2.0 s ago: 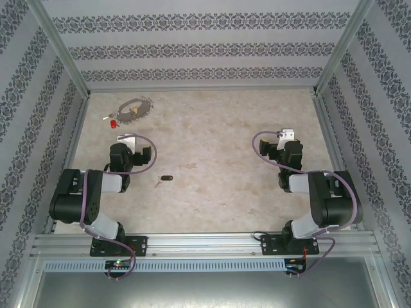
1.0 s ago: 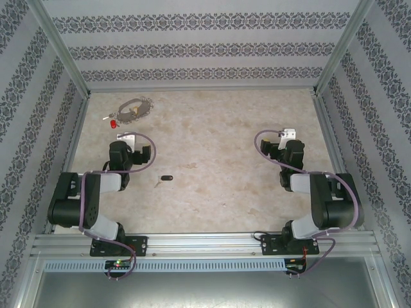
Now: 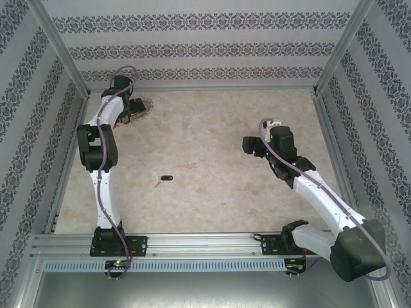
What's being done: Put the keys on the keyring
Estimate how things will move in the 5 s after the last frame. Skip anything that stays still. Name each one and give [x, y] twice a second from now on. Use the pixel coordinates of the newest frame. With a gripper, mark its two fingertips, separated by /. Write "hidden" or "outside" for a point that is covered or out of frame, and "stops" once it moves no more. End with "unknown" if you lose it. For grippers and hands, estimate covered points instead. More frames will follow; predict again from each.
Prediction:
metal keyring plate with small rings: [134, 110] [138, 112] [153, 134] [173, 162] [175, 165] [178, 168] stops
key with red tag: [112, 123] hidden hidden [156, 174] [163, 181] [171, 188] stops
key with black tag: [164, 180] [164, 180] [164, 180] [166, 183] [170, 191] [175, 199] stops
robot's left gripper: [120, 118]/[139, 110] [126, 120]/[143, 112] [151, 146]/[169, 137] [179, 161]/[200, 153] [132, 151]/[152, 137] [127, 177]/[146, 163] [141, 180]/[153, 169] [149, 175]/[159, 167] [152, 177]/[161, 171] [166, 178]/[174, 174] [166, 177]/[174, 173]
robot's right gripper: [247, 139]/[266, 139] [247, 145]/[266, 145] [244, 144]/[263, 145] [241, 144]/[259, 146] [194, 182]/[205, 175] [175, 194]/[183, 191] [191, 160]/[198, 161] [188, 154]/[195, 153] [190, 167]/[196, 166] [193, 175]/[199, 174] [189, 180]/[194, 180]

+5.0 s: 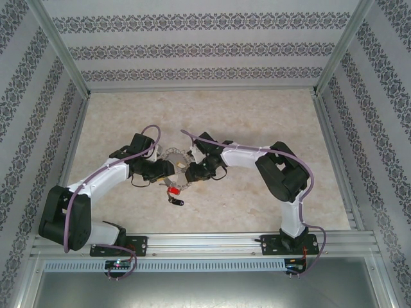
metal keyring plate with small rings: [177, 168] [173, 166] [175, 160] [182, 162] [200, 166] [202, 173] [202, 175] [202, 178] stops
key with red tag: [171, 189] [170, 187] [174, 182] [180, 177] [196, 181] [189, 178] [195, 184] [197, 190] [198, 192] [199, 195] [200, 196]
robot's left gripper: [166, 176]/[174, 173] [164, 165]/[174, 163] [168, 160]/[179, 168] [171, 154]/[181, 164] [184, 153]/[189, 160] [202, 155]/[203, 159] [202, 162]/[203, 166] [202, 164]/[203, 170] [204, 167]/[204, 168] [200, 169]/[200, 169] [203, 172]/[203, 172]
robot's right gripper: [188, 180]/[193, 180] [187, 172]/[187, 172] [185, 164]/[185, 164] [189, 159]/[189, 159] [202, 160]/[202, 160] [205, 159]/[205, 159] [208, 163]/[208, 163] [208, 165]/[208, 165] [207, 167]/[207, 166] [214, 174]/[214, 166] [210, 174]/[210, 170]

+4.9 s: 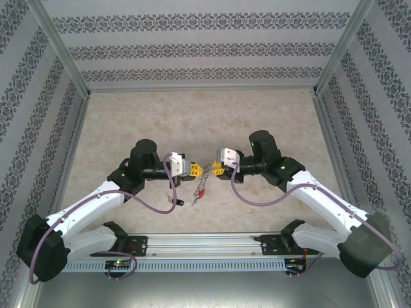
metal keyring plate with small rings: [202, 180] [202, 182] [202, 182] [205, 177] [204, 172] [201, 166] [199, 164] [200, 155] [202, 146] [203, 146] [201, 151]
key with red tag: [200, 196] [201, 195] [201, 195] [207, 190] [207, 186] [205, 180] [204, 178] [196, 166] [195, 155] [196, 155] [195, 162]
robot's left gripper: [202, 172]/[202, 172] [203, 173]/[203, 173] [204, 174]/[204, 174] [203, 162]/[203, 182] [198, 161]/[200, 179] [200, 162]/[201, 172] [197, 162]/[199, 176] [187, 151]/[196, 173] [187, 145]/[199, 159] [187, 144]/[198, 158] [189, 155]/[192, 162]
robot's right gripper: [212, 172]/[213, 168] [207, 174]/[207, 170] [206, 175]/[206, 172] [205, 171]/[205, 171] [206, 165]/[206, 165] [202, 158]/[202, 158] [201, 154]/[201, 154] [207, 146]/[207, 146] [210, 139]/[210, 139] [211, 139]/[211, 139] [207, 143]/[207, 143]

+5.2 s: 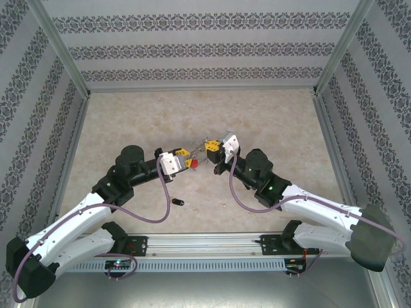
metal keyring plate with small rings: [200, 153] [199, 154] [198, 155] [197, 158] [199, 158] [201, 158] [199, 161] stops
key with red tag: [194, 164] [194, 165] [193, 166] [194, 170] [194, 174] [196, 176] [197, 177] [196, 175] [194, 173] [195, 173] [192, 170]
robot's left gripper: [190, 154]/[192, 160] [186, 151]/[190, 162] [189, 151]/[191, 162] [192, 156]/[193, 164] [192, 163]/[192, 168] [193, 164]/[193, 170] [195, 164]/[195, 174] [193, 161]/[193, 174] [195, 164]/[195, 173] [194, 166]/[193, 172] [190, 165]/[190, 166]
robot's right gripper: [206, 144]/[206, 144] [205, 145]/[205, 145] [204, 147]/[205, 146] [202, 150]/[202, 150] [201, 153]/[201, 153] stops

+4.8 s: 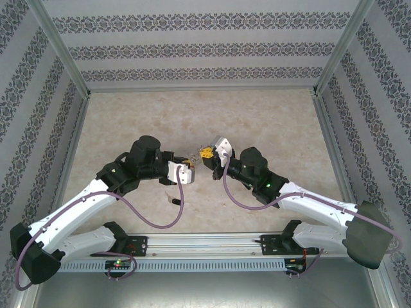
metal keyring plate with small rings: [198, 158] [197, 160] [200, 161] [199, 164] [199, 164] [198, 165] [198, 166] [198, 165] [199, 165] [199, 165] [195, 179]
key with red tag: hidden [193, 170] [197, 170] [194, 175] [194, 175] [195, 176] stops
robot's left gripper: [191, 165]/[191, 168] [189, 165]/[189, 166] [184, 164]/[185, 177] [189, 163]/[190, 171] [189, 161]/[190, 171] [189, 162]/[190, 171] [189, 165]/[190, 171] [189, 163]/[189, 172] [190, 165]/[191, 169] [191, 166]/[191, 167] [191, 166]/[191, 166]
robot's right gripper: [201, 153]/[201, 153] [201, 153]/[201, 153] [206, 151]/[206, 151] [205, 154]/[205, 154] [205, 155]/[205, 155] [204, 155]/[204, 155] [204, 155]/[204, 155] [205, 155]/[205, 155] [205, 155]/[205, 155] [205, 155]/[205, 155] [205, 163]/[205, 163]

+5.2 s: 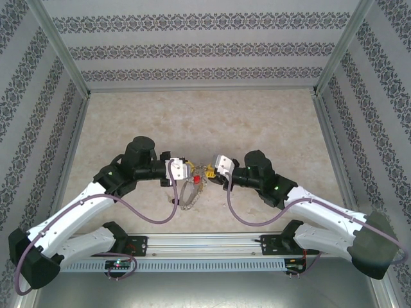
metal keyring plate with small rings: [192, 189] [198, 178] [195, 180] [196, 179] [198, 184] [200, 186] [204, 184] [206, 183] [209, 184] [217, 188] [219, 183]
key with red tag: [196, 180] [201, 175] [199, 179] [198, 180] [200, 180] [204, 186] [208, 189] [211, 188] [213, 185] hidden [223, 189]
robot's left gripper: [193, 168]/[193, 168] [195, 168]/[195, 169] [194, 170]/[194, 170] [194, 170]/[194, 171] [195, 170]/[195, 170] [194, 162]/[194, 177] [185, 167]/[187, 182] [173, 164]/[182, 177] [161, 170]/[178, 174] [166, 189]/[179, 186] [171, 191]/[181, 187]
robot's right gripper: [205, 173]/[206, 169] [209, 170]/[210, 166] [208, 171]/[208, 166] [199, 174]/[199, 169] [198, 171]/[198, 168] [200, 175]/[200, 175] [208, 175]/[208, 175] [211, 173]/[211, 172] [214, 172]/[214, 172] [219, 177]/[219, 177] [221, 173]/[221, 173]

